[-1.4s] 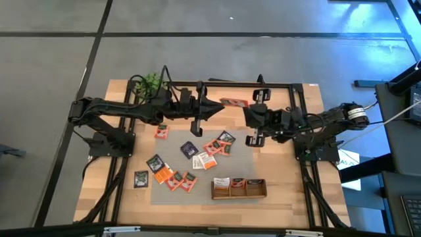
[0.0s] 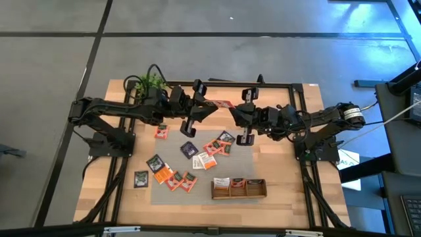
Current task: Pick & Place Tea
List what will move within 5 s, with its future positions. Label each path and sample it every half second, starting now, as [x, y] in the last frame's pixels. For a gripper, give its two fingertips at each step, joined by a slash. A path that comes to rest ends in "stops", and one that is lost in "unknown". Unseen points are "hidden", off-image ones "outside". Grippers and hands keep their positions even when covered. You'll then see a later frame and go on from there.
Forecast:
red tea bag: [220, 104] [218, 106] [217, 108] [218, 117] [224, 135] [225, 136] [227, 136] [228, 139] [234, 153] [240, 167] [244, 179]
robot's left gripper: [218, 105]/[217, 107] [217, 108]/[217, 108] [214, 104]/[214, 104] [210, 120]/[210, 120] [217, 135]/[217, 135] [220, 135]/[220, 135] [220, 135]/[220, 135] [220, 135]/[220, 135] [220, 131]/[220, 136] [230, 141]/[228, 147] [229, 154]/[228, 160]
robot's right gripper: [230, 107]/[230, 107] [225, 113]/[225, 107] [222, 127]/[222, 119] [235, 124]/[236, 118] [233, 128]/[233, 121] [229, 137]/[228, 130] [226, 135]/[226, 132] [227, 133]/[227, 133] [238, 135]/[238, 135] [244, 165]/[244, 164] [246, 176]/[246, 176]

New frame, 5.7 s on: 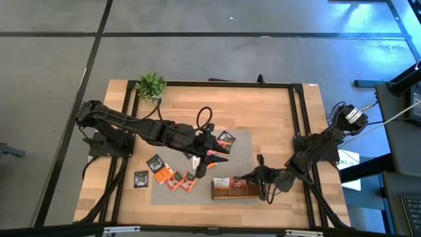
robot's left gripper: [229, 154]/[228, 160] [229, 154]/[228, 160] [229, 154]/[228, 160] [218, 142]/[219, 147] [227, 141]/[227, 144] [223, 133]/[223, 136] [216, 137]/[216, 140] [216, 141]/[216, 141] [216, 143]/[216, 143] [216, 148]/[216, 148] [220, 149]/[220, 149]
robot's right gripper: [241, 178]/[241, 178] [241, 181]/[241, 179] [240, 178]/[240, 175] [241, 154]/[241, 152] [238, 141]/[239, 138] [240, 140]/[241, 136] [240, 141]/[241, 136] [240, 141]/[241, 138] [239, 140]/[241, 137] [234, 149]/[237, 147] [232, 154]/[235, 152]

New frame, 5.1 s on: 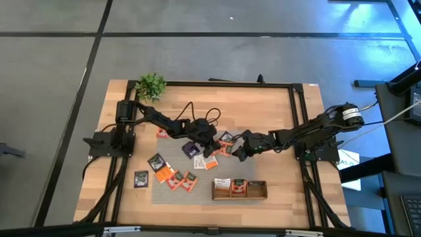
robot's right gripper: [232, 154]/[234, 152] [229, 152]/[233, 149] [227, 152]/[231, 150] [226, 152]/[232, 150] [228, 150]/[235, 148] [228, 149]/[235, 147] [226, 151]/[233, 150] [222, 151]/[229, 150] [224, 151]/[231, 150] stops

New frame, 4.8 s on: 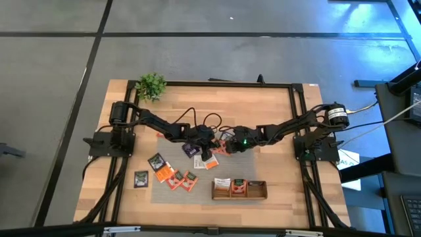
red tea bag: [222, 147] [222, 146] [222, 141] [230, 141] [243, 174] hidden hidden hidden hidden hidden hidden
robot's left gripper: [215, 147]/[215, 147] [215, 146]/[215, 147] [218, 142]/[218, 142] [214, 133]/[214, 133] [210, 143]/[210, 143] [209, 149]/[209, 149] stops
robot's right gripper: [226, 150]/[229, 149] [226, 149]/[227, 149] [224, 147]/[225, 147] [240, 138]/[240, 137] [250, 173]/[250, 172] [245, 187]/[245, 187] [245, 186]/[245, 186] [247, 187]/[247, 186] stops

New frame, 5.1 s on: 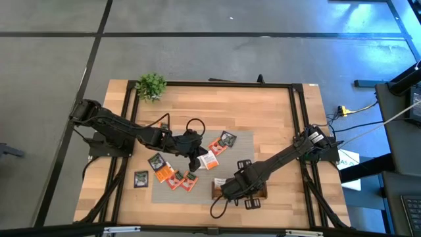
red tea bag: [218, 146] [218, 146] [218, 146] [218, 146] [218, 146] [218, 146] [218, 146] [218, 146] [217, 144] [227, 147] [235, 160]
robot's left gripper: [208, 152]/[208, 152] [208, 152]/[208, 152] [208, 151]/[208, 151] [209, 149]/[209, 149] [213, 148]/[213, 148] [212, 148]/[212, 148] [212, 149]/[212, 149] [212, 149]/[212, 149] [211, 147]/[211, 147] [212, 133]/[212, 133] [213, 133]/[213, 133]
robot's right gripper: [248, 189]/[247, 187] [246, 184]/[245, 181] [241, 175]/[241, 174] [228, 144]/[228, 143] [226, 138]/[229, 135] [222, 144]/[226, 140] [222, 147]/[226, 144] [222, 148]/[224, 146] [223, 146]/[223, 146] [232, 141]/[232, 140] [249, 175]/[249, 175]

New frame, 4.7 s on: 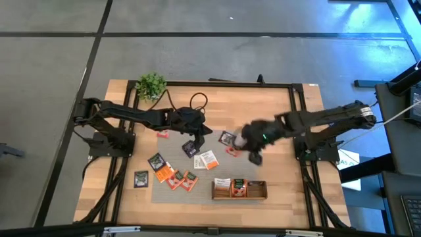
red tea bag: [234, 150] [236, 167] [239, 184] hidden hidden hidden [239, 189] stops
robot's left gripper: [212, 132]/[212, 132] [213, 133]/[213, 133] [213, 138]/[213, 138] [213, 139]/[213, 139] [213, 139]/[213, 139] [214, 139]/[214, 139] [214, 131]/[214, 131] [218, 135]/[218, 135] [224, 133]/[224, 133] [222, 138]/[222, 138] [220, 138]/[220, 138]
robot's right gripper: [241, 151]/[241, 151] [249, 185]/[249, 185] [246, 190]/[246, 190] [244, 191]/[244, 191] [244, 193]/[243, 188] [242, 183]/[241, 174] [232, 155]/[232, 147] [228, 140]/[232, 138] [231, 139]/[236, 138] [230, 140]/[235, 140] [229, 144]/[234, 143]

